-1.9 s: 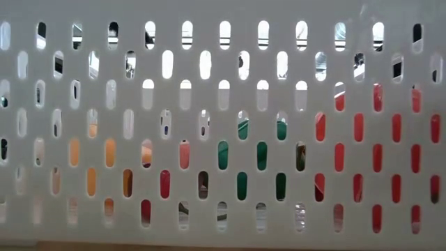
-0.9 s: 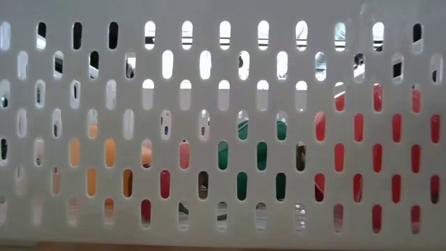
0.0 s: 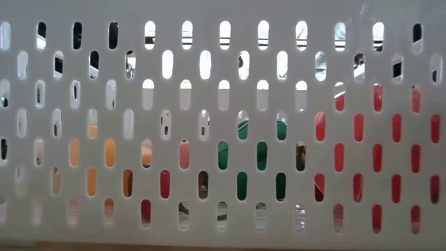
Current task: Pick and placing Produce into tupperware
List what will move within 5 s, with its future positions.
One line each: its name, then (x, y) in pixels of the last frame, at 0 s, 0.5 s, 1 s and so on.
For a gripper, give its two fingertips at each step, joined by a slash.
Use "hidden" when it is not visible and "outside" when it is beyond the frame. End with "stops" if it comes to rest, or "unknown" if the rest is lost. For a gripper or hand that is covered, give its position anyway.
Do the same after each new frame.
black robot gripper: (102, 81)/(124, 77) (104, 82)/(126, 78) (105, 83)/(128, 79) (107, 85)/(129, 80) (115, 91)/(136, 86) (126, 101)/(148, 96) (137, 111)/(159, 105) (147, 119)/(169, 113) (154, 123)/(176, 118) (163, 133)/(185, 127) (166, 140)/(189, 135)

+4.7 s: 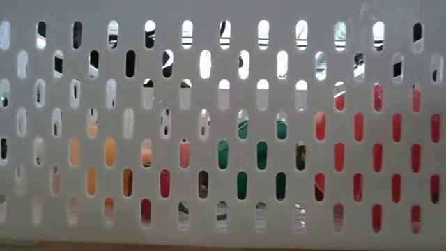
black robot gripper: (166, 138)/(188, 132) (167, 141)/(189, 136) (167, 142)/(190, 138) (167, 142)/(190, 138) (167, 142)/(190, 138) (163, 128)/(185, 122) (153, 106)/(176, 100) (149, 91)/(172, 85) (145, 75)/(169, 70) outside outside

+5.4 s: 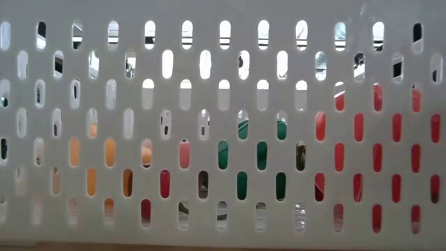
small red produce: hidden hidden hidden hidden hidden (258, 41) (274, 67) (277, 74) (284, 89) (290, 104) (297, 119)
black robot gripper: outside outside outside outside outside (242, 49)/(273, 37) (258, 75)/(289, 61) (262, 81)/(293, 69) (268, 95)/(299, 83) (275, 109)/(306, 98) (280, 120)/(311, 110)

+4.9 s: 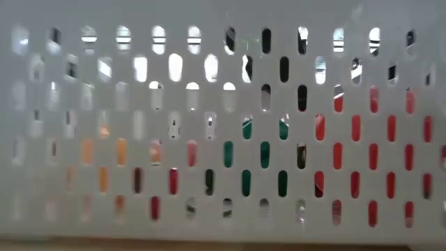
small red produce: (295, 116) (302, 133) (308, 151) (309, 155) stops

